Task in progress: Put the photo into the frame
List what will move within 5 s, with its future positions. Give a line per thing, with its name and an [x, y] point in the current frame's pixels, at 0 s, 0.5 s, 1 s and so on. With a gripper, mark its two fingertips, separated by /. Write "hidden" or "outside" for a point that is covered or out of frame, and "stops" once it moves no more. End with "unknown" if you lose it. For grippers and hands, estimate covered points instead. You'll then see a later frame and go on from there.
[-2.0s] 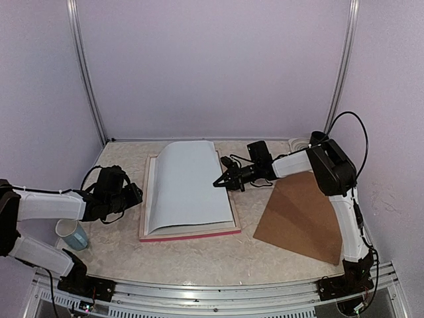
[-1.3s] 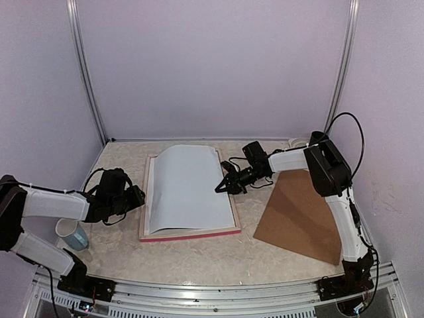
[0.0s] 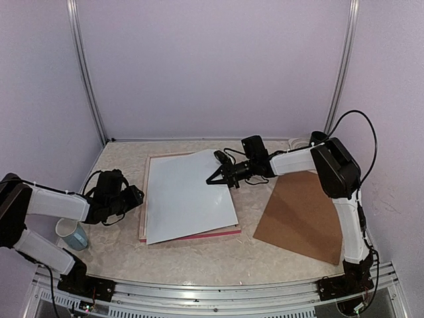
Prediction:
robot's left gripper: [132, 199]/[143, 193] [132, 200]/[142, 194] [131, 201]/[141, 195] [131, 201]/[141, 195] [131, 201]/[142, 195] [132, 201]/[142, 195] [131, 200]/[142, 193] [135, 201]/[147, 195] [141, 195]/[157, 189] [177, 173]/[203, 172] [239, 190]/[265, 198]
robot's right gripper: [208, 182]/[208, 183] [209, 183]/[210, 184] [207, 183]/[208, 184] [206, 183]/[211, 186] [209, 182]/[218, 186] [213, 180]/[224, 183] [211, 179]/[223, 180] [211, 195]/[223, 193] [221, 181]/[241, 178] [279, 180]/[299, 185] [317, 195]/[335, 207]

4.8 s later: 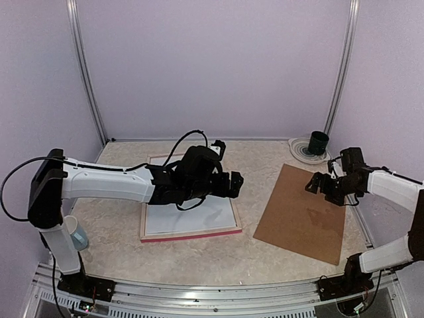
brown backing board: [306, 211] [306, 211] [306, 211] [305, 210] [303, 208] [301, 203] [300, 192] [296, 184] [290, 180] [284, 176] [275, 174]
robot's left gripper: [215, 177]/[242, 181] [256, 201]/[281, 210] [259, 215]/[283, 223] [258, 214]/[280, 220] [259, 214]/[281, 220] [258, 211]/[280, 215] [257, 210]/[279, 214] [257, 210]/[279, 213] [257, 211]/[278, 213] [245, 206]/[267, 207] [244, 194]/[265, 193]
robot's right gripper: [306, 187]/[325, 197] [322, 197]/[341, 210] [330, 203]/[349, 217] [328, 214]/[346, 228] [323, 208]/[341, 222] [322, 205]/[339, 219] [325, 178]/[341, 191] [323, 155]/[335, 170] [318, 152]/[321, 169] [309, 149]/[309, 166] [295, 143]/[295, 160]

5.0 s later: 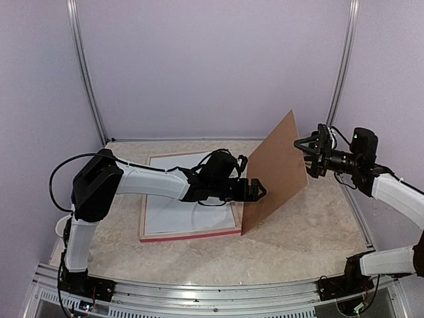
brown backing board: [274, 174] [266, 170] [258, 167] [251, 166] [248, 166] [246, 166] [239, 166] [235, 167] [229, 171] [222, 177] [219, 183]
robot's left gripper: [244, 194]/[265, 193] [226, 181]/[247, 177] [222, 157]/[242, 150] [224, 150]/[243, 142] [231, 125]/[246, 114] [238, 133]/[254, 122] [235, 137]/[250, 127] [230, 139]/[243, 131] [219, 138]/[230, 131] [202, 151]/[210, 146] [194, 166]/[199, 162]
robot's right gripper: [295, 143]/[294, 160] [282, 137]/[282, 153] [266, 137]/[266, 153] [258, 132]/[256, 148] [255, 140]/[252, 156] [252, 146]/[251, 161] [246, 169]/[251, 182] [243, 178]/[251, 190] [241, 181]/[251, 193] [241, 181]/[252, 190] [241, 181]/[253, 189]

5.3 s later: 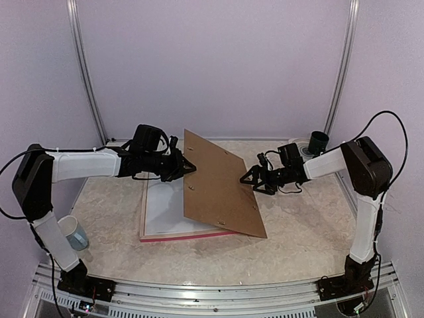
brown backing board: [219, 185] [214, 187] [210, 186] [210, 183] [211, 180] [211, 180] [210, 180] [207, 180] stops
robot's left gripper: [194, 171]/[196, 169] [187, 175]/[188, 175] [180, 175]/[180, 174] [174, 176]/[175, 176] [172, 174]/[172, 174] [172, 176]/[172, 176] [171, 176]/[171, 175] [170, 174]/[170, 174] [168, 177]/[168, 177] stops
robot's right gripper: [241, 181]/[254, 189] [249, 179]/[261, 188] [256, 171]/[264, 181] [259, 157]/[265, 163] [261, 149]/[266, 155] [260, 145]/[267, 152] [260, 151]/[268, 158] [261, 157]/[266, 164] [254, 167]/[255, 174] [244, 172]/[241, 178] [240, 174]/[237, 179]

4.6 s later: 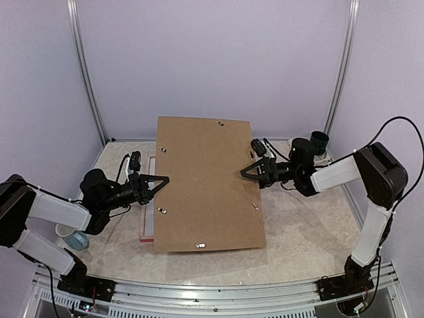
white photo sheet: [187, 191] [187, 191] [187, 191] [187, 191] [187, 191] [187, 191] [187, 191] [187, 191] [189, 192] [195, 193] [199, 198]
brown backing board: [207, 184] [207, 182] [207, 183] [206, 185] [203, 183] [199, 180] [196, 183] [193, 184] [193, 186] [196, 190] [199, 195]
red-edged wooden picture frame: [187, 193] [187, 193] [187, 193] [187, 193] [187, 193] [187, 193] [187, 193] [187, 193] [189, 194] [195, 195] [199, 200]
robot's left gripper: [168, 179]/[168, 179] [167, 179]/[167, 179] [166, 178]/[166, 178] [162, 179]/[162, 174] [144, 176]/[146, 166] [132, 184]/[140, 169] [132, 191]/[141, 178] [138, 197]/[146, 188] [144, 197]/[148, 192] [150, 197]/[154, 194] [154, 202]/[158, 198]
robot's right gripper: [242, 174]/[238, 180] [239, 174]/[237, 178] [238, 174]/[238, 175] [237, 174]/[237, 175] [231, 170]/[231, 171] [222, 165]/[222, 166] [217, 169]/[217, 170] [214, 171]/[215, 172] [214, 173]/[214, 174] [216, 180]/[217, 181] [222, 186]/[222, 186]

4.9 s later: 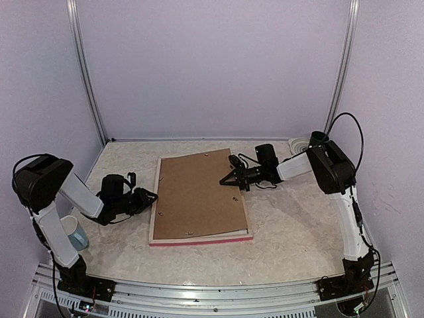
white photo sheet: [198, 195] [200, 206] [201, 211] hidden hidden hidden hidden hidden hidden hidden hidden
brown backing board: [199, 193] [202, 203] [203, 209] [203, 210] [203, 210] [201, 210] stops
red-edged wooden picture frame: [198, 197] [201, 208] [203, 213] [203, 213] [203, 213] [200, 213] stops
robot's left gripper: [153, 200]/[157, 196] [156, 212]/[161, 209] [154, 216]/[160, 212] [154, 216]/[159, 212] [152, 214]/[157, 210] [150, 212]/[156, 208] [149, 213]/[154, 209] [143, 206]/[154, 199] [143, 196]/[156, 190] [147, 198]/[159, 194] [149, 195]/[161, 192]
robot's right gripper: [221, 184]/[221, 185] [227, 195]/[227, 196] [227, 200]/[230, 205] [229, 198]/[236, 203] [234, 197]/[244, 201] [229, 195]/[239, 197] [231, 198]/[246, 198] [240, 182]/[260, 178] [238, 196]/[258, 190] [233, 204]/[253, 197] [231, 205]/[252, 197]

